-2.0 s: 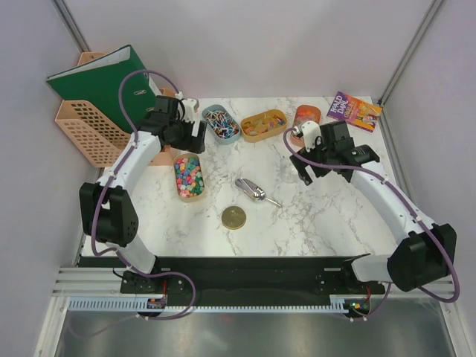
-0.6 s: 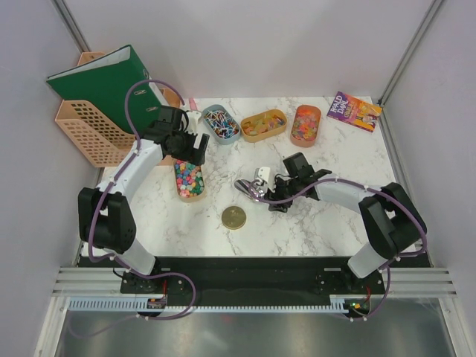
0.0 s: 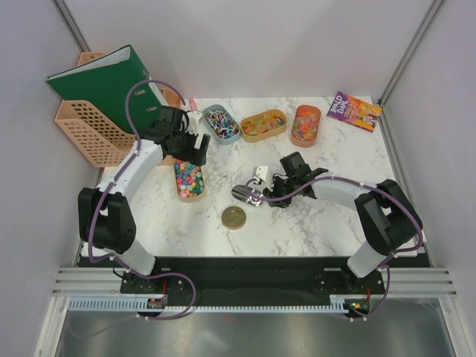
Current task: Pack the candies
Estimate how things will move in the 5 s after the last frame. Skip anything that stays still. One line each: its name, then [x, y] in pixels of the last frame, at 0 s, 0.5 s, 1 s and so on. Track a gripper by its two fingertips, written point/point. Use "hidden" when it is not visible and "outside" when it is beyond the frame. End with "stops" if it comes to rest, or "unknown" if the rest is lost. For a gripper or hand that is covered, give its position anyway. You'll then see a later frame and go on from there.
metal scoop: [252, 196] [253, 196] [252, 179] [250, 174] [248, 175] [252, 183] [253, 186] [254, 183] [254, 181] [267, 172] [312, 147]
robot's left gripper: [184, 154]/[205, 162] [196, 160]/[215, 168] [227, 170]/[231, 171] [230, 173]/[234, 173] [232, 172]/[232, 172] [236, 181]/[236, 181] [237, 181]/[237, 181] [238, 180]/[238, 180] [239, 177]/[239, 177] [238, 176]/[239, 176] [241, 146]/[245, 149]
robot's right gripper: [270, 205]/[271, 200] [272, 203]/[272, 203] [273, 186]/[273, 186] [272, 184]/[272, 184] [267, 183]/[267, 183] [282, 184]/[288, 161] [275, 191]/[277, 174] [275, 194]/[276, 178] [273, 193]/[274, 185] [275, 183]/[275, 183] [327, 153]/[328, 152]

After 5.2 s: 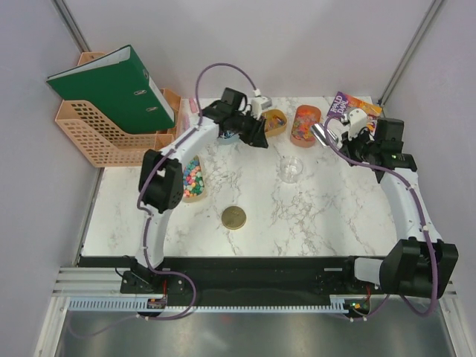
metal scoop: [328, 138] [340, 143] [338, 151] [334, 155] [332, 160] [330, 165] stops
clear round jar: [291, 169] [290, 170] [289, 168] [278, 183] [269, 199] [269, 211] stops
beige tray of colourful star candies: [189, 177] [189, 177] [189, 177] [189, 177] [189, 177] [189, 177] [189, 177] [189, 177] [190, 177] [199, 175] [227, 180]
robot's left gripper: [265, 144]/[268, 147] [288, 160]/[291, 164] [290, 164]/[290, 164] [280, 191]/[280, 191] [270, 205]/[270, 205] [273, 214]/[273, 218] [229, 152]/[236, 162] [200, 162]/[209, 166] [195, 167]/[202, 170] [205, 174]/[210, 176] [237, 181]/[241, 186]
robot's right gripper: [341, 150]/[341, 150] [353, 156]/[354, 156] [352, 163]/[352, 163] [349, 166]/[349, 166] [345, 169]/[346, 169] [343, 175]/[343, 175] stops

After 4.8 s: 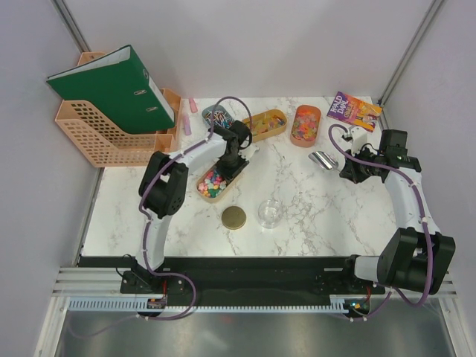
metal scoop: [328, 162] [329, 163] [330, 167] [314, 154] [294, 155] [281, 168] [278, 166] [275, 166] [274, 168] [269, 169] [266, 170]
beige tray of colourful star candies: [219, 181] [243, 179] [251, 180] [252, 180] stops
robot's left gripper: [226, 181]/[230, 185] [256, 178]/[258, 184] [267, 178]/[269, 186] [219, 144]/[227, 153] [214, 187]/[214, 187] [223, 193]/[223, 193] [229, 193]/[229, 193] stops
robot's right gripper: [342, 173]/[343, 173] [343, 173]/[343, 173] [345, 176]/[345, 176] [333, 154]/[333, 154] [311, 147]/[311, 146] [297, 158]/[297, 158] [290, 158]/[290, 158] [289, 159]/[289, 159] [289, 163]/[289, 163] [278, 167]/[278, 167] [278, 173]/[278, 173]

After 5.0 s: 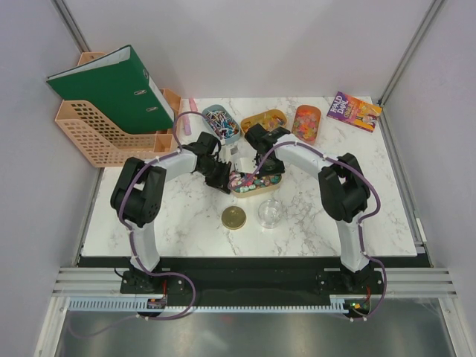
metal scoop: [266, 170] [262, 173] [264, 174] [272, 178] [288, 187] [288, 199] [286, 201] [279, 206] [272, 208] [276, 192] [264, 174]
robot's left gripper: [229, 192]/[230, 192] [228, 188]/[232, 189] [222, 173]/[230, 178] [209, 157]/[227, 168] [198, 146]/[218, 155] [193, 143]/[214, 151] [192, 145]/[214, 152] [191, 146]/[213, 152] [190, 145]/[213, 151] [226, 153]/[226, 153] [248, 162]/[248, 162]
robot's right gripper: [278, 173]/[278, 173] [281, 174]/[281, 174] [284, 174]/[284, 174] [297, 170]/[297, 170] [314, 184]/[314, 183] [317, 189]/[317, 188] [316, 187]/[316, 187] [315, 190]/[315, 190] [311, 190]/[311, 190] [311, 186]/[311, 186] [292, 175]/[292, 174]

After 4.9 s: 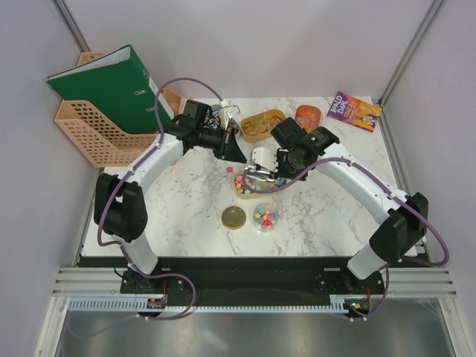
metal scoop: [264, 175] [263, 164] [269, 160] [292, 160] [304, 161] [306, 162] [305, 160] [302, 162] [302, 162] [308, 158] [318, 159]
beige tray of colourful star candies: [260, 181] [260, 181] [260, 181] [260, 181] [260, 181] [258, 180] [241, 177] [210, 177] [198, 176] stops
small pink star candy: [230, 170] [230, 170] [230, 170] [230, 170] [230, 170] [230, 170] hidden hidden [216, 155] stops
robot's left gripper: [246, 161]/[246, 161] [252, 166]/[252, 166] [256, 164]/[257, 165] [233, 163]/[241, 166] [239, 165]/[247, 169] [240, 172]/[241, 173] [217, 180]/[217, 180] [186, 182]/[186, 182] [179, 166]/[188, 170] [234, 125]/[241, 132] [248, 125]/[255, 133]
robot's right gripper: [294, 176]/[294, 176] [288, 168]/[288, 168] [287, 162]/[287, 162] [315, 164]/[315, 164] [323, 166]/[323, 165] [326, 166]/[326, 166] [325, 165]/[325, 164] [321, 166]/[322, 166] [321, 166]/[321, 166] [329, 163]/[329, 162] [337, 165]/[337, 164]

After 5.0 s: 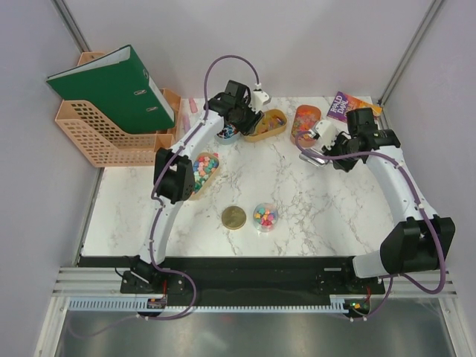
metal scoop: [318, 159] [320, 159] [320, 159] [320, 160] [320, 161] [319, 161] [319, 159] [318, 157] [310, 171] [305, 172] [302, 171]
yellow tray of gummy candies: [263, 125] [263, 125] [263, 126] [263, 126] [263, 125] [263, 127] [262, 144] [268, 174] [271, 181] stops
robot's left gripper: [247, 125]/[254, 133] [254, 135]/[261, 143] [257, 130]/[265, 141] [256, 127]/[264, 139] [256, 133]/[261, 141] [258, 138]/[260, 140] [252, 159]/[252, 160] [255, 188]/[255, 189] [257, 188]/[258, 198] [238, 180]/[238, 180] [237, 188]/[237, 188]
robot's right gripper: [337, 165]/[337, 164] [339, 165]/[339, 165] [339, 165]/[339, 165] [338, 166]/[338, 166] [338, 166]/[338, 166] [337, 167]/[337, 167] [338, 165]/[338, 165] [341, 160]/[341, 160] [330, 166]/[330, 166] [321, 167]/[321, 167] [319, 164]/[319, 164]

